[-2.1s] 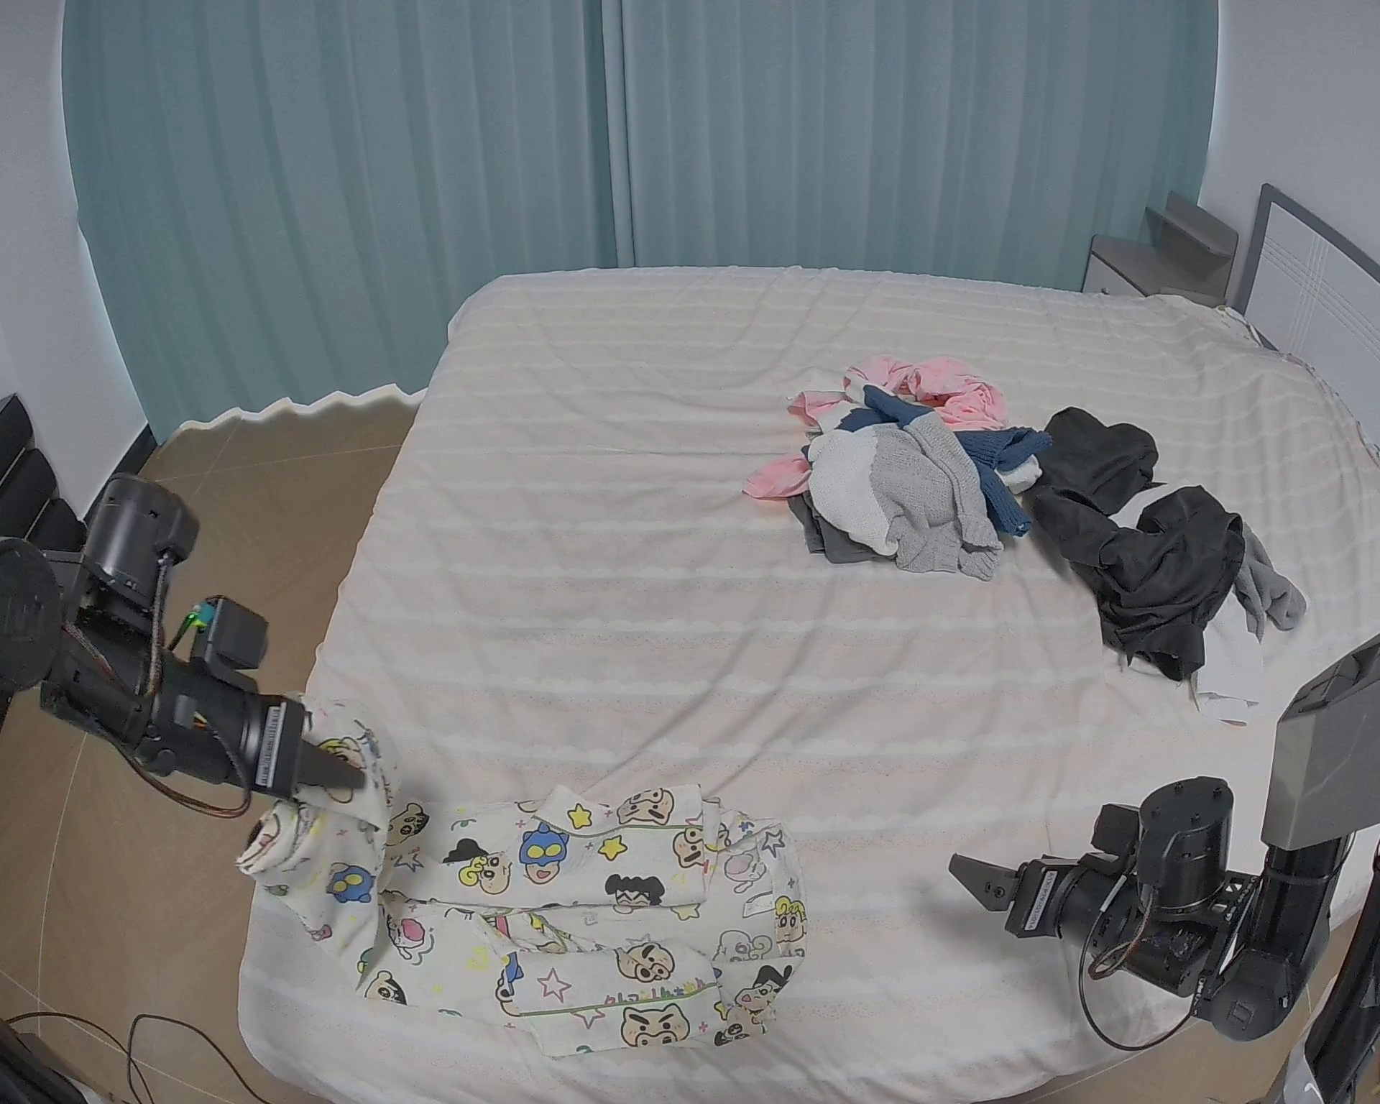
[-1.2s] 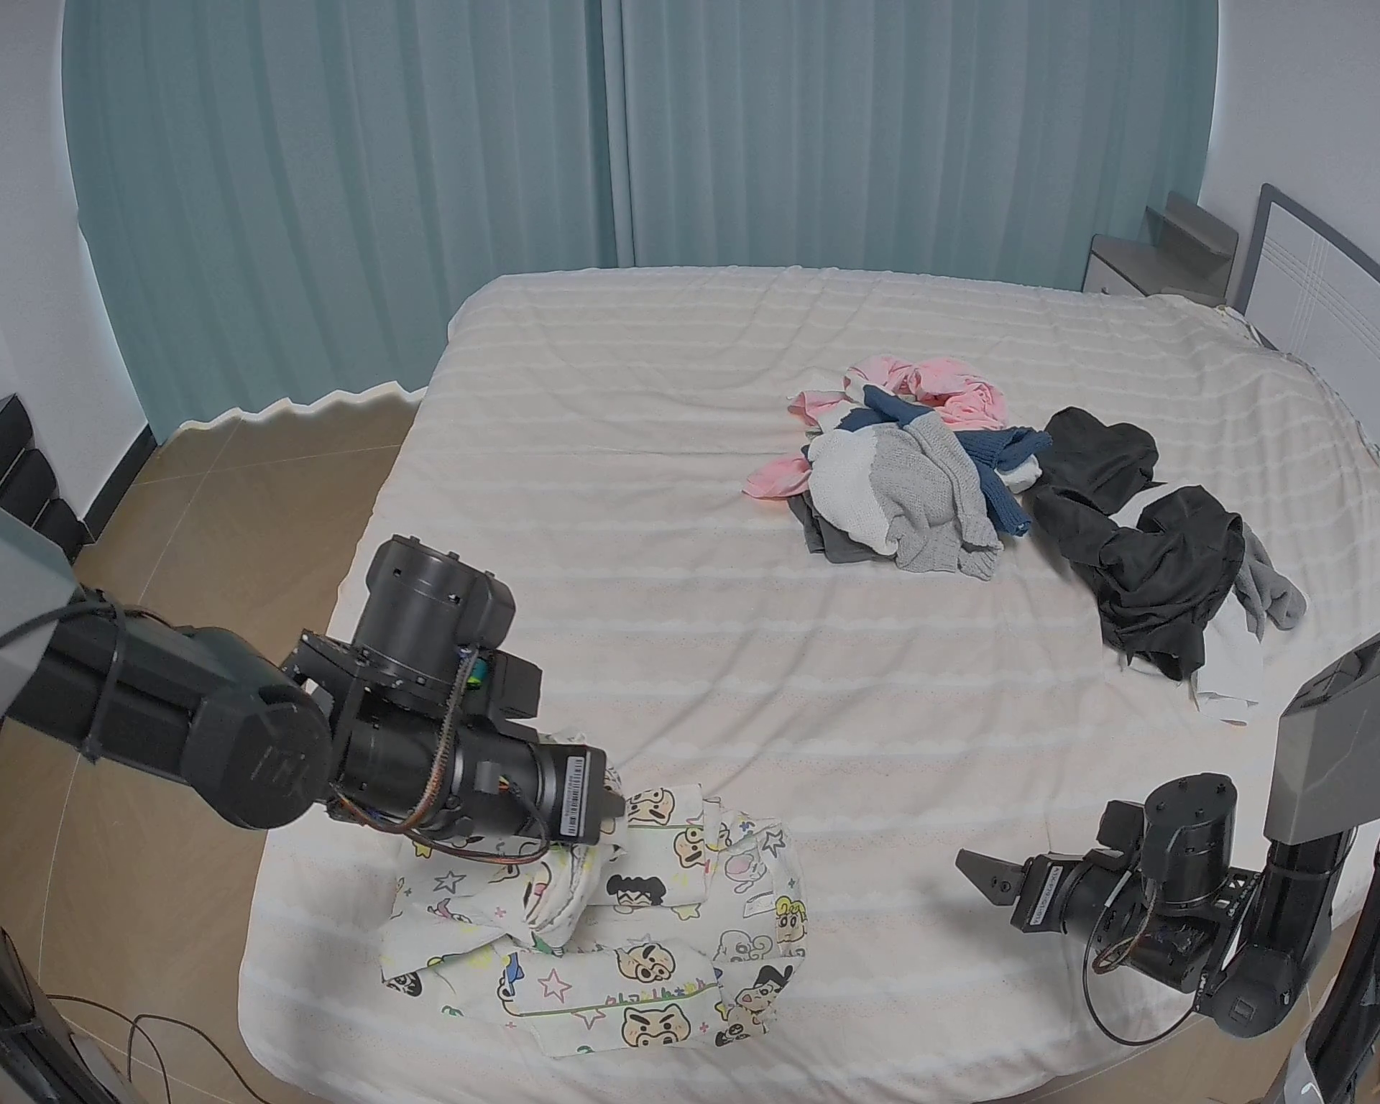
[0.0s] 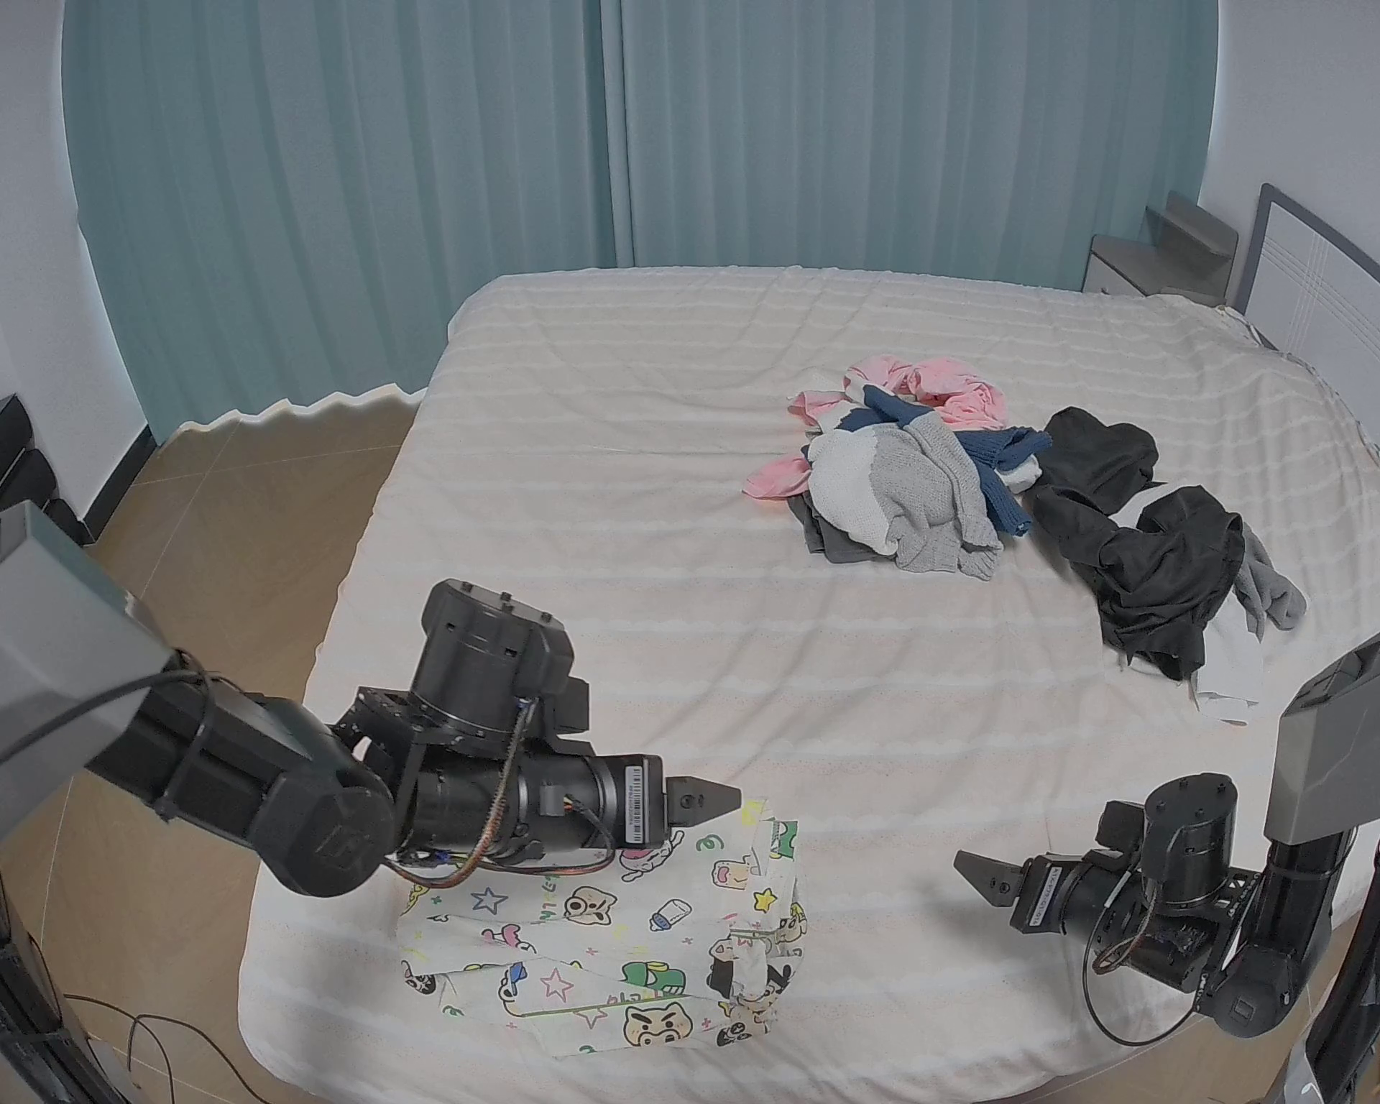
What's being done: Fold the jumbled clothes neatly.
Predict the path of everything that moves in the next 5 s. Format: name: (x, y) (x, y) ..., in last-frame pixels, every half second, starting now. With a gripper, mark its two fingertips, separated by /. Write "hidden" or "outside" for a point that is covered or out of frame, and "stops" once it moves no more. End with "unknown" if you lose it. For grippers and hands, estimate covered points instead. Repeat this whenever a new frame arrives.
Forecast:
robot's left gripper: (614, 796)/(729, 793) (428, 864)/(529, 849) (367, 919)/(446, 889) (364, 938)/(436, 915) stops
robot's right gripper: (963, 846)/(1047, 851) (855, 861)/(940, 848) (705, 913)/(799, 894) (651, 940)/(744, 927) (638, 959)/(731, 943) (698, 961)/(702, 960) (742, 981)/(747, 980) (748, 958)/(757, 956) (665, 925)/(758, 916) (646, 901)/(739, 896) (679, 908)/(707, 907)

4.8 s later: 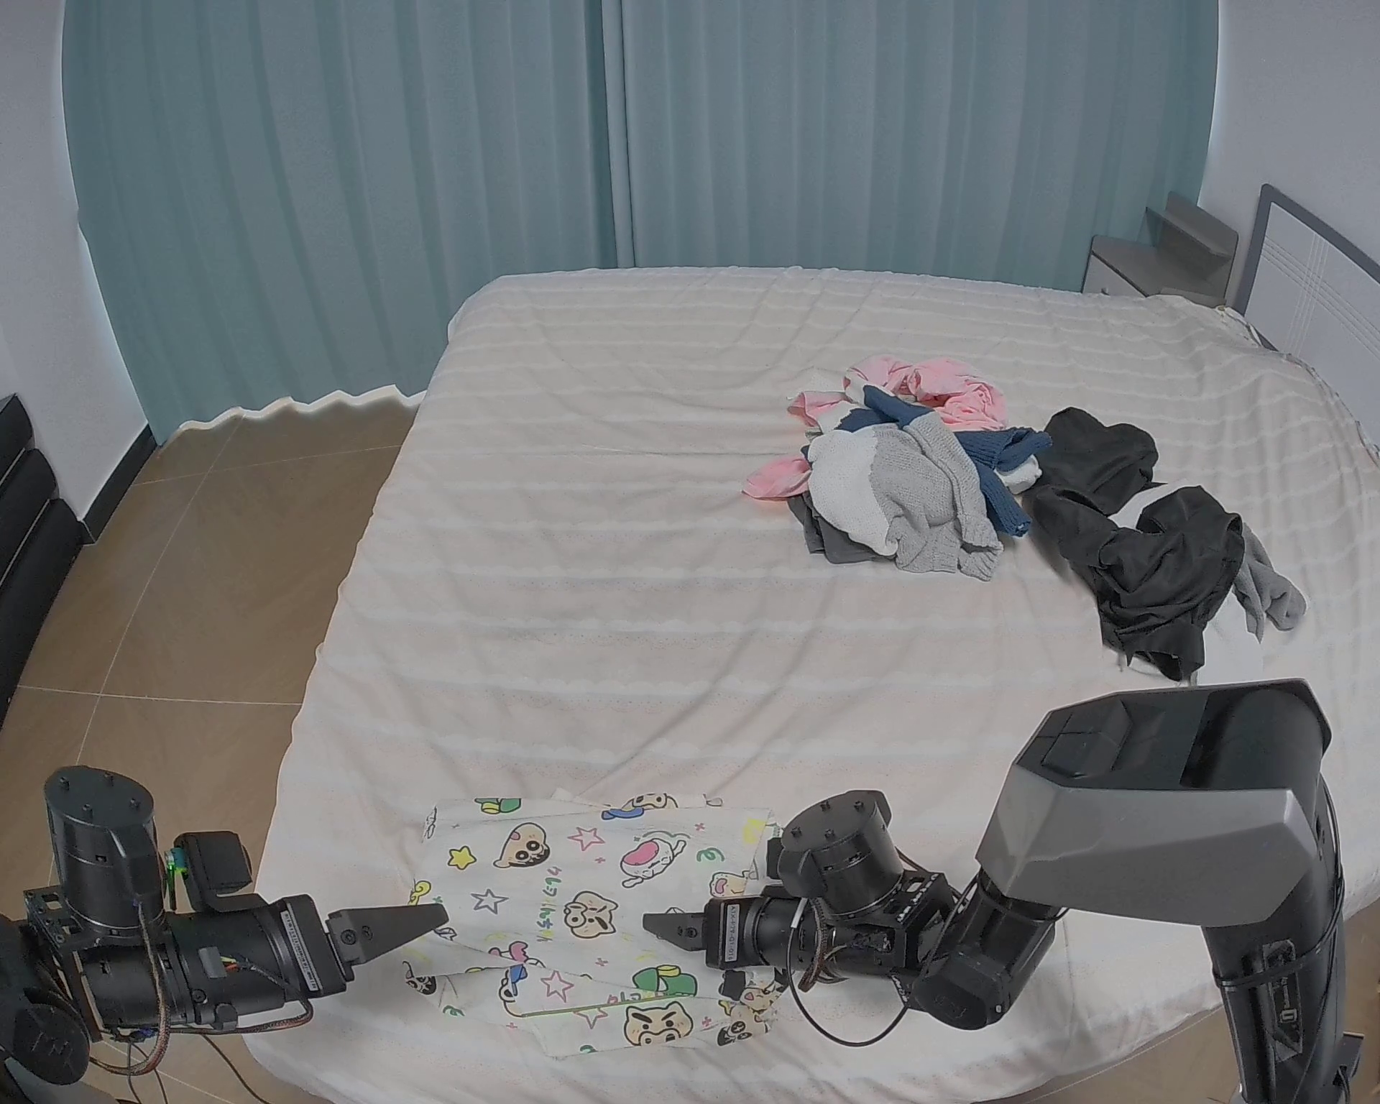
white cartoon-print garment: (604, 919) (606, 919) (613, 919) (608, 919) (606, 919) (606, 919) (606, 919) (606, 919) (607, 919) (612, 914) (633, 893)
robot's left gripper: (362, 938)/(435, 916) (362, 939)/(435, 916) (362, 939)/(435, 916) (362, 938)/(437, 915) (346, 870)/(432, 848) (389, 871)/(466, 853) (411, 890)/(488, 873) (437, 892)/(516, 879) (484, 882)/(491, 880) (492, 880)/(497, 879) (496, 840)/(501, 839)
robot's right gripper: (645, 907)/(732, 903) (708, 910)/(712, 910) (760, 921)/(764, 921) (741, 912)/(807, 905) (735, 907)/(825, 899) (726, 901)/(814, 897) (705, 903)/(794, 898) (665, 902)/(756, 896) (704, 898)/(713, 897) (716, 877)/(721, 877) (737, 851)/(743, 852)

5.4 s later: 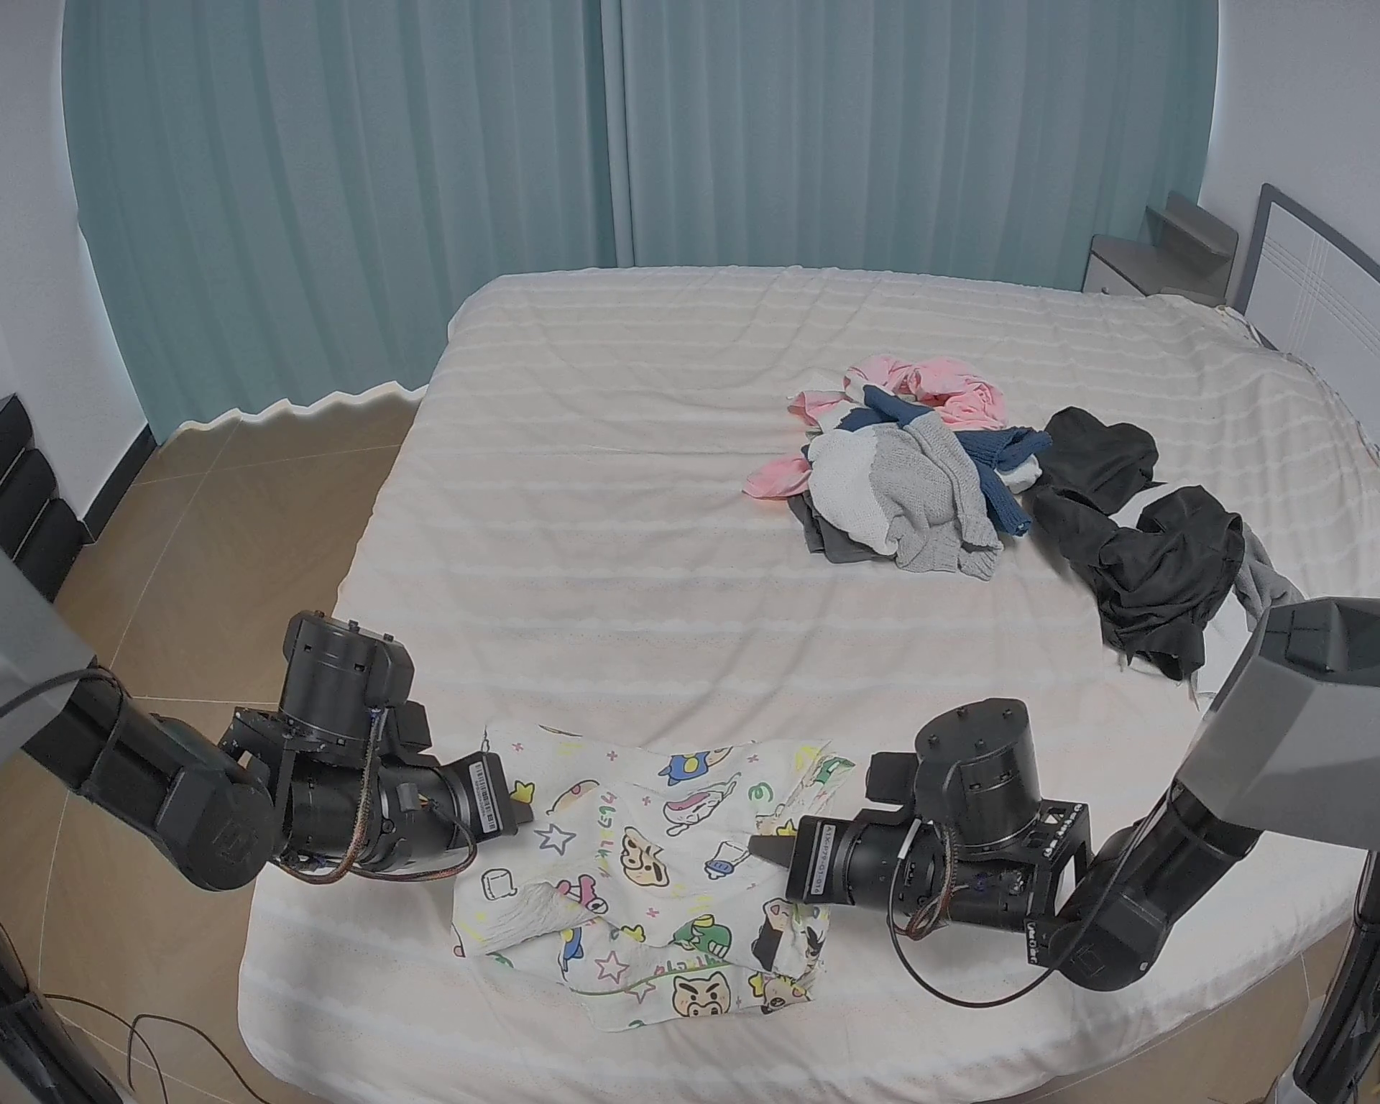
white cartoon-print garment: (649, 875) (671, 871) (704, 868) (733, 870) (746, 888) (740, 914) (733, 932) (731, 924) (731, 905) stops
robot's left gripper: (517, 812)/(523, 810) (541, 804)/(547, 802) (570, 801)/(577, 799) (595, 814)/(602, 812) (610, 851)/(617, 849) (599, 878)/(605, 877) (588, 910)/(595, 909) (590, 912)/(597, 911) (583, 903)/(589, 903) (535, 893)/(635, 884) (466, 798)/(579, 772)
robot's right gripper: (751, 831)/(757, 832) (776, 815)/(782, 816) (814, 800)/(819, 801) (843, 797)/(849, 798) (858, 818)/(863, 819) (855, 852)/(860, 852) (850, 881)/(856, 882) (828, 894)/(885, 902) (836, 869)/(920, 884) (854, 855)/(936, 870) (938, 784)/(1020, 805)

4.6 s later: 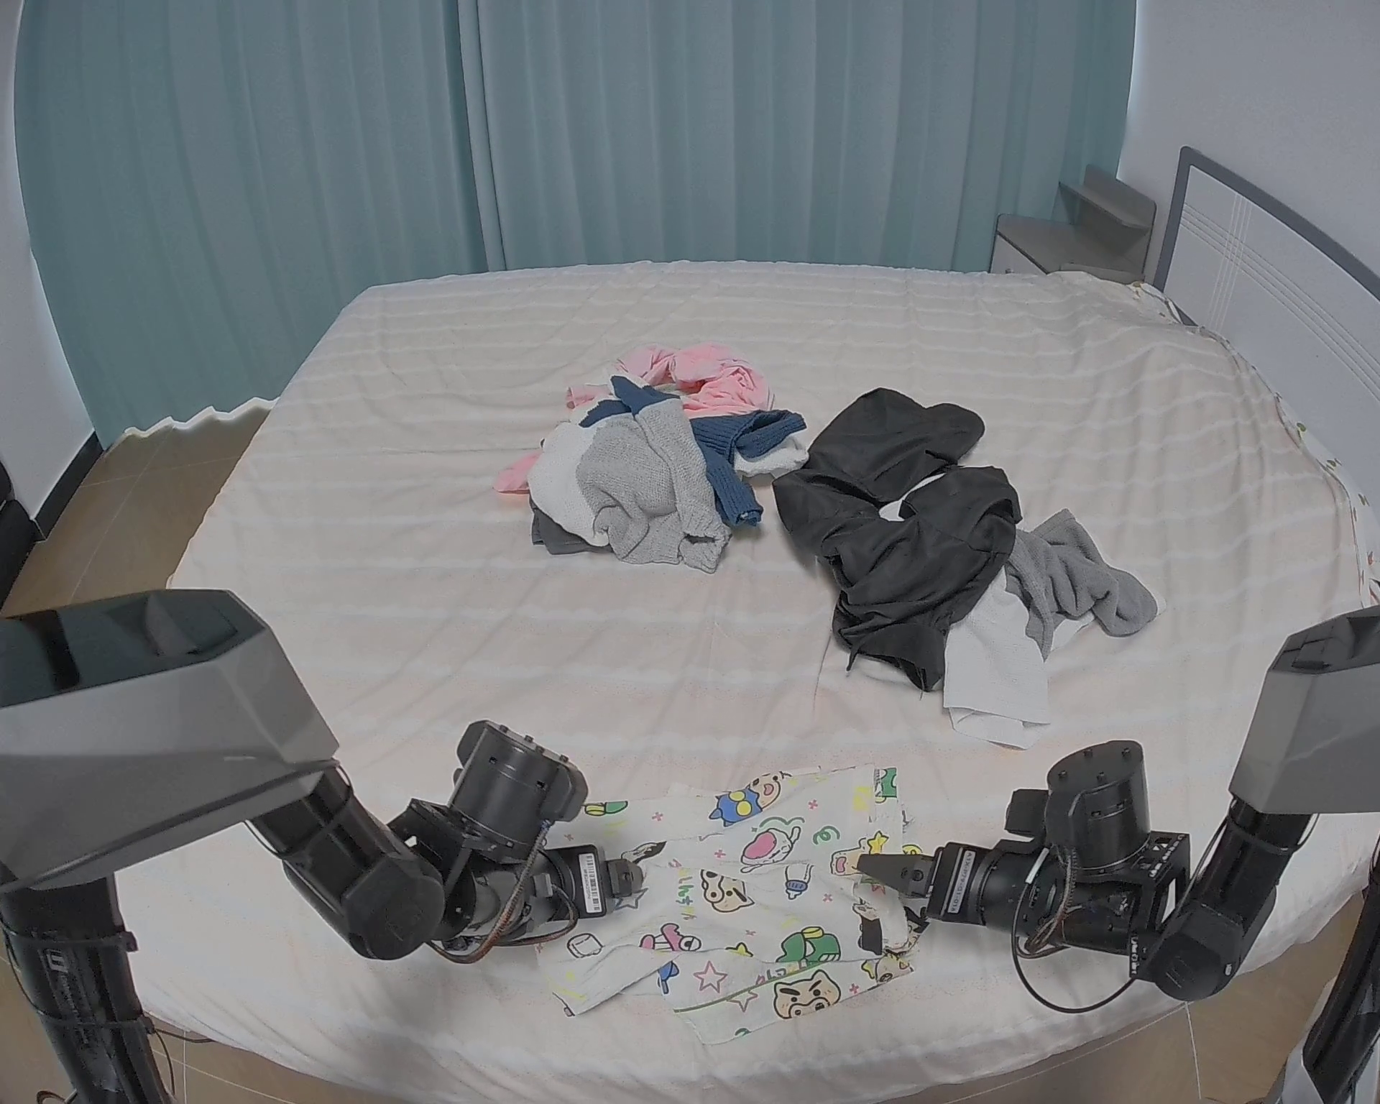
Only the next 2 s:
robot's left gripper: (524, 884)/(632, 871) (432, 776)/(547, 746) (185, 786)/(275, 751) outside/(29, 809) (13, 920)/(79, 921)
robot's right gripper: (862, 850)/(944, 866) (974, 763)/(1054, 784) (1181, 770)/(1243, 790) (1316, 832)/(1363, 842) (1311, 911)/(1371, 865)

